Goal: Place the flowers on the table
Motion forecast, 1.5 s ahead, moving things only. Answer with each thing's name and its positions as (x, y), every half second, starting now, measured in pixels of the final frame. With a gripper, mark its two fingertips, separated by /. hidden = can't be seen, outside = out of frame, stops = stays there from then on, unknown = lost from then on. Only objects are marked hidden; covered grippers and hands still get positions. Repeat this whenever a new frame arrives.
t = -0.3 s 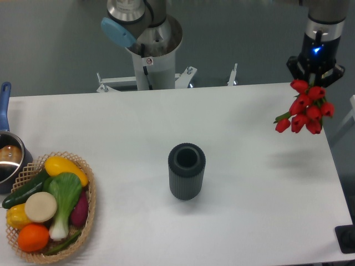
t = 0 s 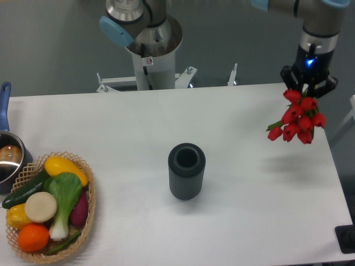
red tulip bouquet: (299, 116) (274, 148) (257, 176) (254, 189)
gripper: (301, 103)/(301, 103) (276, 135)/(276, 135) (266, 164)/(260, 161) (280, 171)/(249, 161)

